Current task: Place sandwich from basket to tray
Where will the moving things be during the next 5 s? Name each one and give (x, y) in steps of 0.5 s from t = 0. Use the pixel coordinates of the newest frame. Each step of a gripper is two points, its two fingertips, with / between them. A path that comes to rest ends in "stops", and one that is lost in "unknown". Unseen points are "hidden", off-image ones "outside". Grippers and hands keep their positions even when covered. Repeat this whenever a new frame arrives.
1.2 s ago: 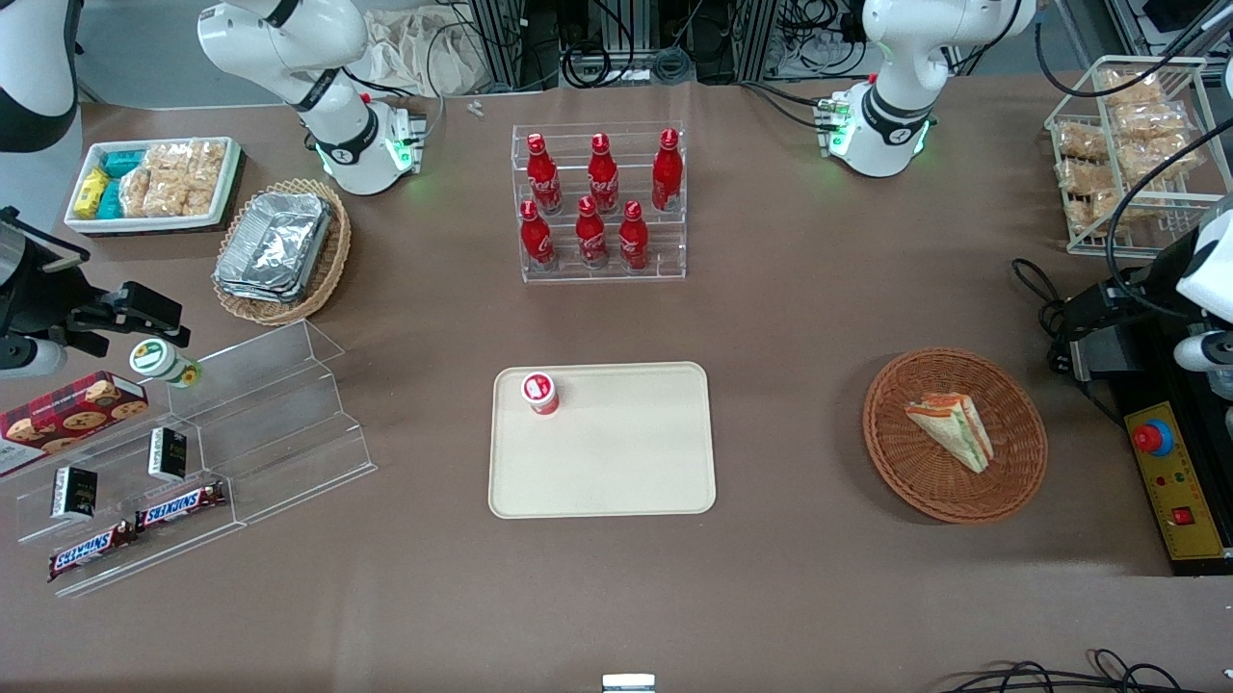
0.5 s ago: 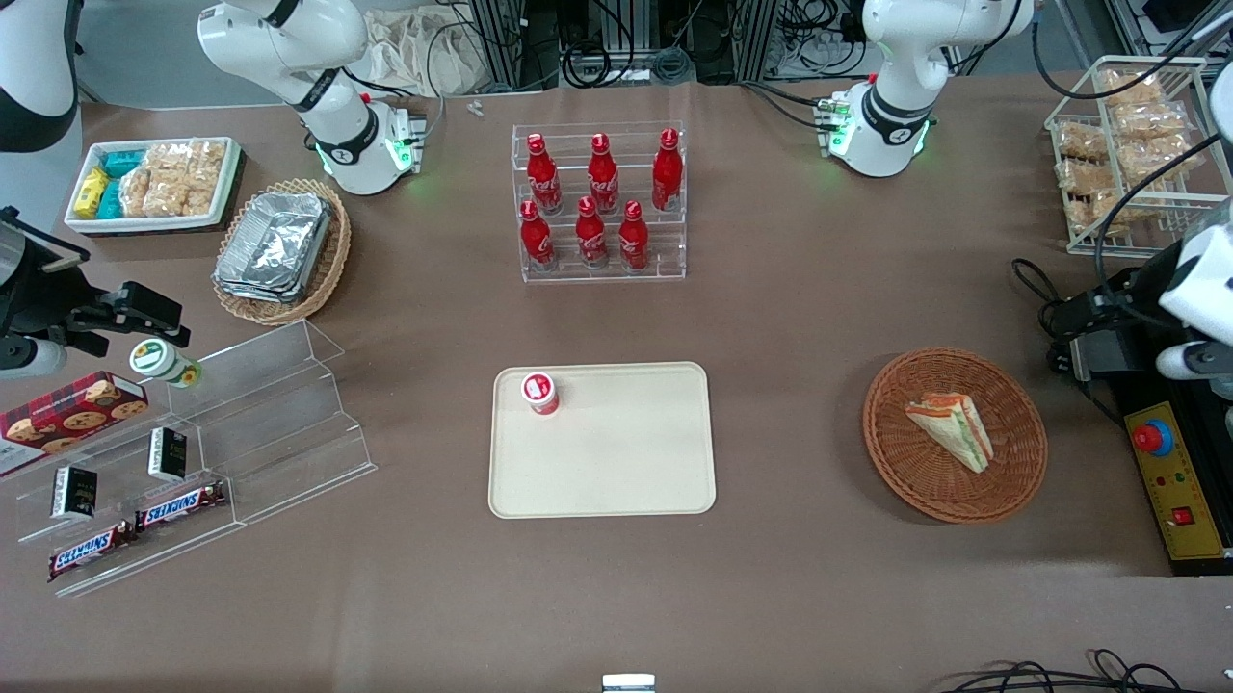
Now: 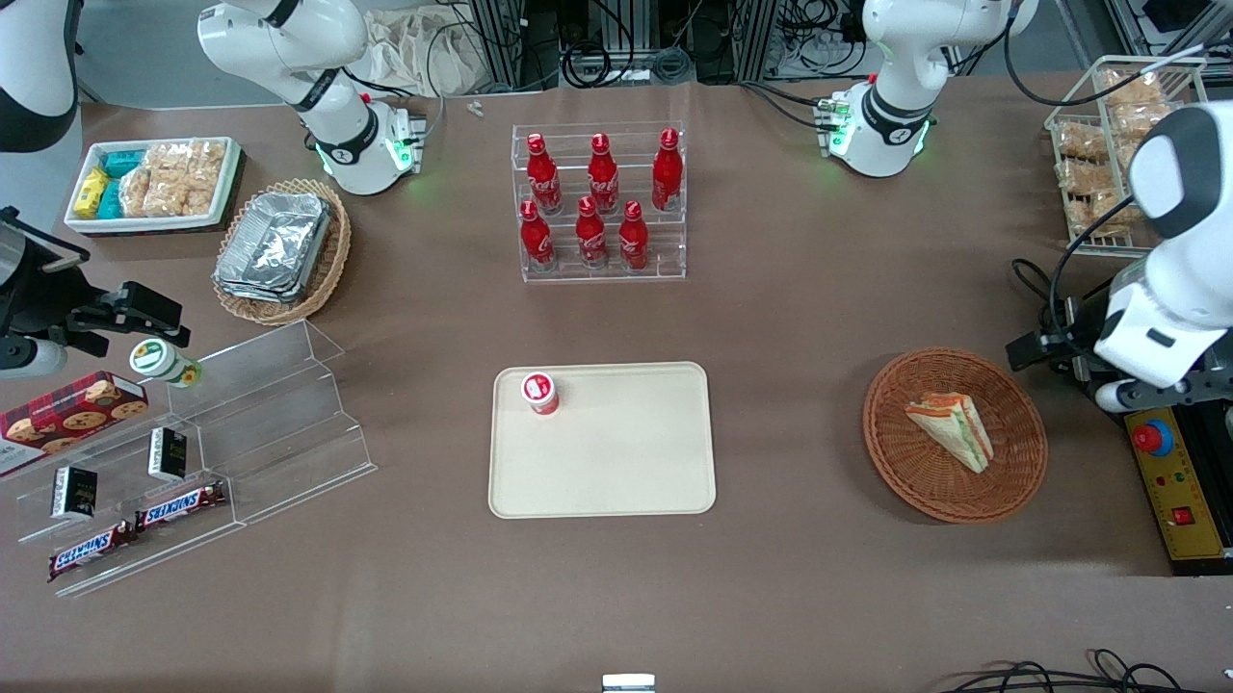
wrapped triangular sandwich: (952, 427) (952, 427) (952, 427) (952, 427) (956, 425) (964, 399) (975, 356) (873, 348) (780, 384) (700, 414) (693, 417)
gripper: (1013, 366)/(1081, 356) (983, 396)/(1036, 372) (962, 433)/(1000, 398) (943, 442)/(977, 407) (949, 432)/(966, 415) (977, 404)/(985, 395) (973, 356)/(983, 350) (870, 345)/(880, 341) (764, 350)/(775, 350) (692, 396)/(702, 396) (678, 406)/(687, 406)

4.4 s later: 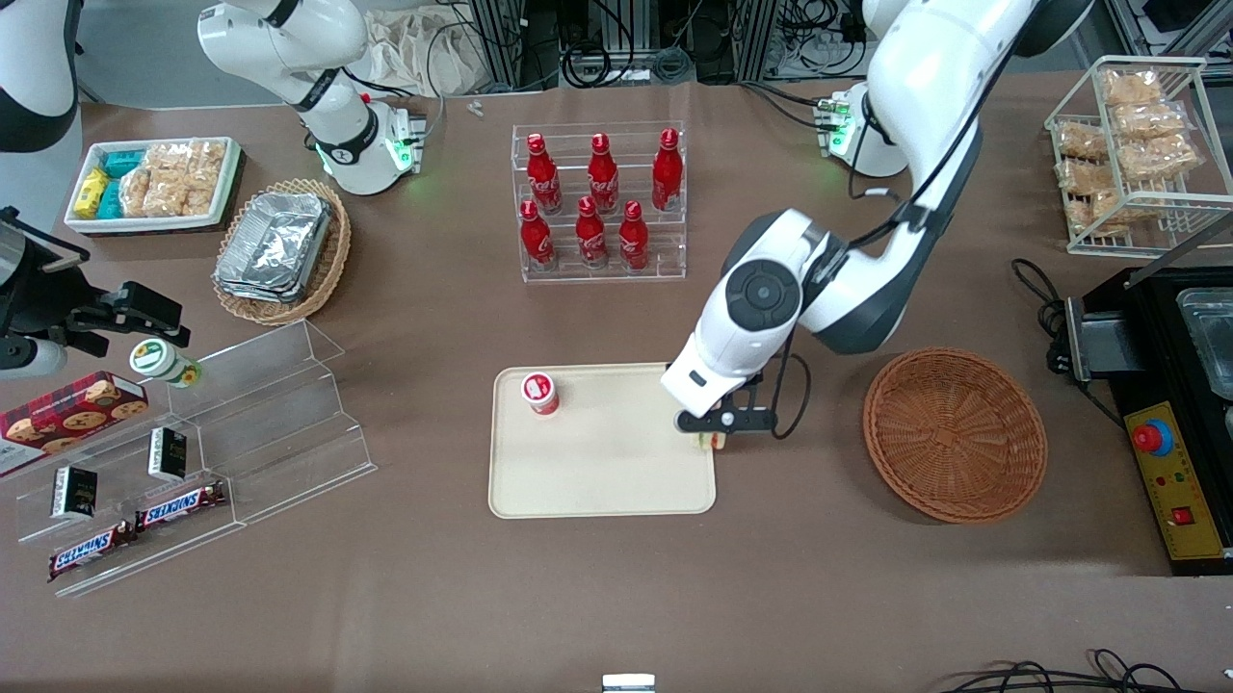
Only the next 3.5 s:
gripper: (697, 392)/(707, 392) (677, 405)/(685, 405) (670, 412)/(695, 413) (706, 383)/(766, 380) (849, 336)/(922, 339) (959, 325)/(1038, 322) (984, 324)/(1065, 319) (1061, 307)/(1145, 303)

